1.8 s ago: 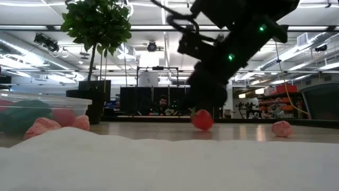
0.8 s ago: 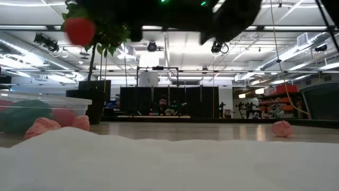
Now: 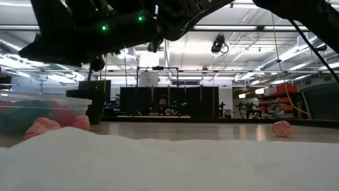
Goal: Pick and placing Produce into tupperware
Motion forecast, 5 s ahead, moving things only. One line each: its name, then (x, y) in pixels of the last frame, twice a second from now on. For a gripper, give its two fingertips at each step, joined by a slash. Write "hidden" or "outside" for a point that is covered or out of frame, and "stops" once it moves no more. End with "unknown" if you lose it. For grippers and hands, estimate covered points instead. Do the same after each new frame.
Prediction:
red toy fruit: (54, 112) (56, 114) (56, 114) (61, 115) (67, 115) stops
pink wrinkled toy fruit: (81, 124) (81, 124) (81, 124) (92, 125) (103, 127) (105, 127) (105, 127) (105, 127) (105, 127) (112, 128) (114, 128)
robot's right gripper: (19, 51)/(26, 54) (35, 80)/(40, 82) (50, 88)/(51, 88) (31, 80)/(31, 80) (52, 59)/(52, 59) (82, 89)/(82, 89) (85, 91)/(86, 91) (94, 108)/(101, 102) (93, 117)/(104, 110) (93, 132)/(104, 123) (104, 145)/(115, 135)

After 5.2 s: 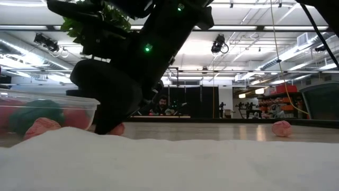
pink wrinkled toy fruit: (114, 128) (108, 76) (69, 69) (37, 64) hidden hidden hidden hidden hidden hidden hidden
pink wrinkled toy fruit: (282, 129) (282, 129) (282, 129) (282, 129) (282, 129) (282, 129) (282, 129) (282, 129) (282, 129) (263, 111) (232, 82)
robot's right gripper: (106, 144)/(114, 137) (96, 81)/(98, 80) (10, 13)/(14, 16) (16, 55)/(31, 60) (135, 51)/(139, 56) (256, 53)/(255, 57) (275, 112)/(272, 109) (272, 111)/(271, 110) (276, 125)/(275, 121) (276, 136)/(277, 131) (240, 91)/(241, 92)

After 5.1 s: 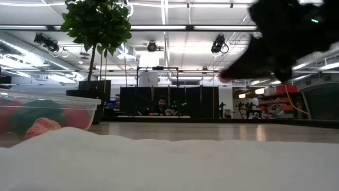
pink wrinkled toy fruit: (226, 76) (146, 13) hidden hidden hidden hidden hidden hidden hidden hidden hidden
clear plastic container: (47, 113) (47, 113) (47, 113) (47, 113) (47, 113) (47, 113) (47, 113) (47, 113) (47, 113) (41, 114) (36, 114)
robot's left gripper: outside outside outside (106, 1)/outside outside (103, 11)/outside (109, 49)/(91, 26) (98, 66)/(66, 40) (66, 111)/(1, 112) (54, 131)/(3, 143) (56, 131)/(14, 141)
robot's right gripper: (221, 77)/(223, 79) (140, 9)/(141, 13) (32, 43)/(41, 47) (29, 61)/(47, 66) (144, 23)/(148, 29) outside outside outside outside stops

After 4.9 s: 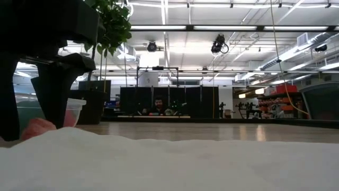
pink wrinkled toy fruit: (39, 131) (46, 115) (59, 77) hidden hidden hidden hidden hidden hidden hidden hidden
robot's left gripper: (56, 131)/(12, 141) (49, 132)/(32, 136) (64, 82)/(58, 83) outside outside outside outside outside outside (93, 2)/outside outside
robot's right gripper: outside outside outside outside outside outside outside outside outside/(268, 9) outside/(257, 15) (262, 9)/(254, 22)

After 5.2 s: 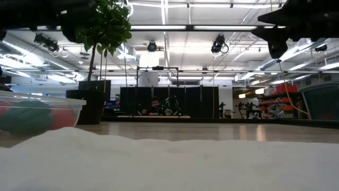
robot's left gripper: (97, 9)/outside (99, 41)/(95, 32) (99, 55)/(97, 47) (99, 56)/(96, 49) (99, 56)/(96, 48) (99, 56)/(96, 48) (94, 38)/(91, 28) (91, 28)/(87, 18) (90, 27)/(85, 16) stops
robot's right gripper: (257, 18)/(250, 31) (256, 45)/(251, 56) (258, 48)/(252, 58) (259, 61)/(254, 70) (259, 61)/(254, 71) (259, 61)/(254, 71) (260, 52)/(255, 63) (267, 35)/(260, 47) (267, 42)/(261, 53) stops

